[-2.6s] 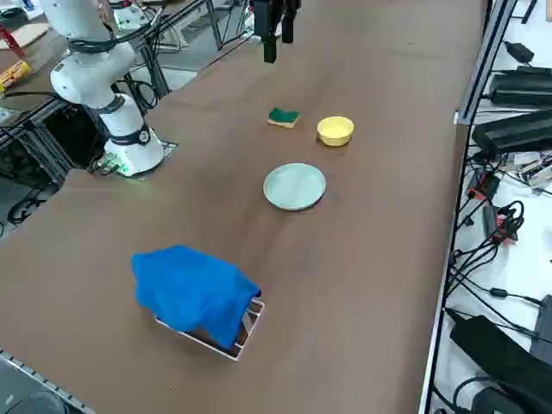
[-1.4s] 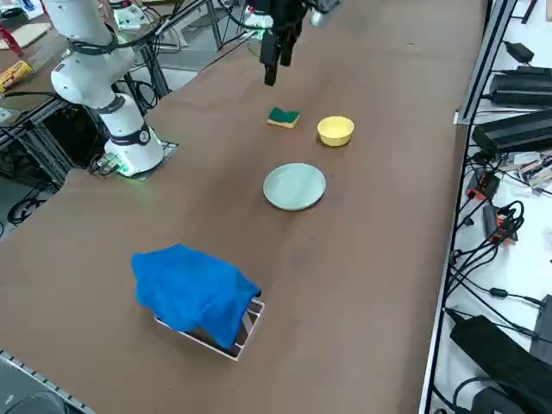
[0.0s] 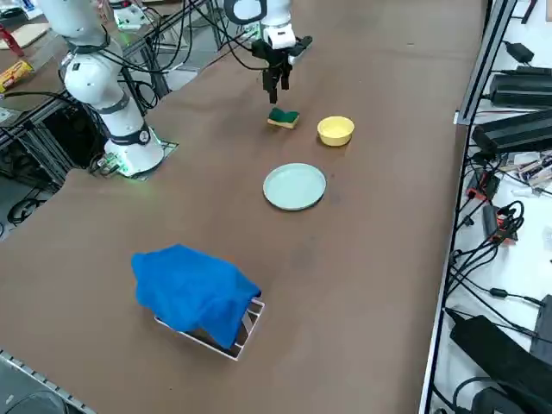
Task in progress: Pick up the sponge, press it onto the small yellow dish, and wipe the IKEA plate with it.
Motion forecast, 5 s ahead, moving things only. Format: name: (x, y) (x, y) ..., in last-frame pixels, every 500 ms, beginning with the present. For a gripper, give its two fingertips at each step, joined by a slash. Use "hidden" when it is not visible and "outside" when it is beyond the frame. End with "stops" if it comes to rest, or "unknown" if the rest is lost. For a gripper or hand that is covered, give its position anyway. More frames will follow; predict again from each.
green and yellow sponge: (284, 117) (284, 117) (284, 117) (284, 117) (284, 117) (288, 111) (292, 105) (303, 107) (316, 111) (327, 116) (329, 122)
gripper: (274, 103)/(286, 90) (274, 112)/(285, 99) (272, 118)/(283, 106) (271, 122)/(281, 110) (272, 123)/(280, 114) (277, 120)/(279, 118) (281, 110)/(282, 109) (305, 96)/(306, 95) (318, 107)/(319, 105) (317, 116)/(318, 114) (321, 121)/(322, 119)

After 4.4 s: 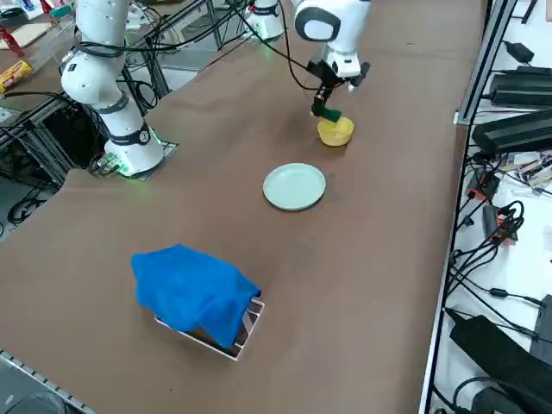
green and yellow sponge: (326, 115) (328, 120) (331, 126) (332, 129) (333, 130) (334, 130) (337, 130) (340, 123) (344, 113) (339, 122) (325, 150)
gripper: (318, 114)/(319, 112) (319, 120)/(321, 117) (323, 125)/(324, 123) (323, 128)/(324, 126) (323, 129)/(325, 127) (325, 130)/(326, 128) (328, 130)/(329, 128) (332, 125)/(333, 123) (337, 108)/(338, 106) (335, 113)/(336, 111) (318, 149)/(320, 146)

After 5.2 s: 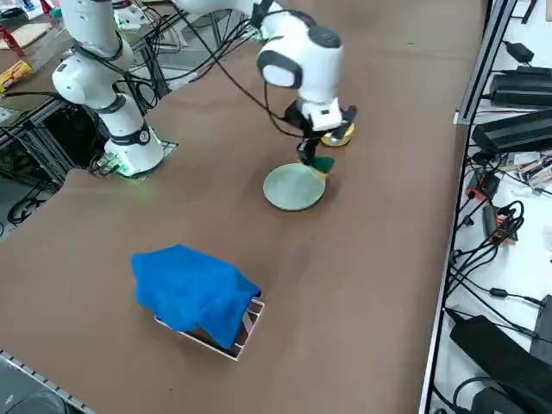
green and yellow sponge: (317, 165) (306, 169) (300, 173) (298, 176) (297, 184) (295, 192) (298, 193) (305, 187) (312, 181) (306, 178) (299, 176)
gripper: (309, 161)/(310, 159) (292, 168)/(294, 165) (290, 171)/(291, 168) (289, 176)/(291, 173) (282, 189)/(284, 186) (280, 197)/(282, 194) (294, 200)/(295, 198) (302, 193)/(303, 190) (307, 181)/(309, 178) (303, 177)/(305, 175) (292, 174)/(294, 171)

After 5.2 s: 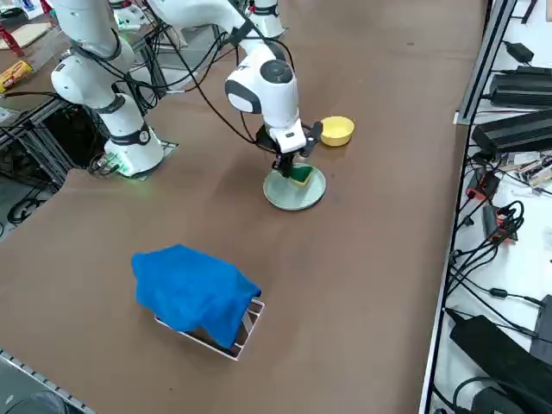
green and yellow sponge: (296, 174) (290, 180) (285, 187) (287, 187) (297, 182) (306, 178) (312, 167) (314, 151) (308, 121) (302, 111) (294, 108)
gripper: (287, 174)/(288, 171) (279, 179)/(281, 176) (274, 189)/(275, 186) (279, 194)/(280, 191) (295, 191)/(296, 188) (305, 176)/(306, 173) (308, 168)/(309, 165) (305, 151)/(306, 148) (299, 122)/(300, 119) (294, 99)/(295, 97) (287, 108)/(288, 105)

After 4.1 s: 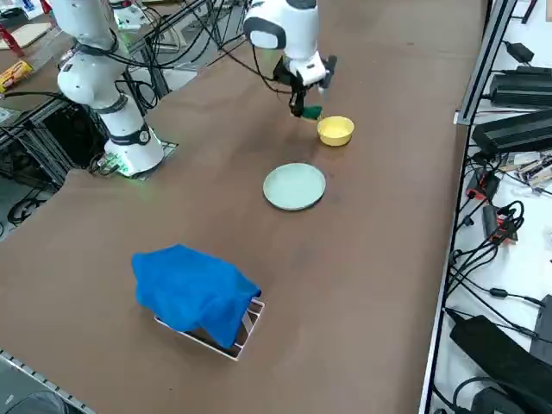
green and yellow sponge: (307, 113) (300, 110) (293, 108) (290, 109) (289, 111) stops
gripper: (298, 115)/(299, 113) (292, 99)/(293, 96) (284, 109)/(286, 106) (281, 111)/(282, 108) (279, 115)/(280, 112) (278, 120)/(284, 109) (285, 111)/(294, 94) (300, 94)/(309, 76) (310, 82)/(320, 62) (301, 71)/(314, 52) (284, 69)/(300, 50)

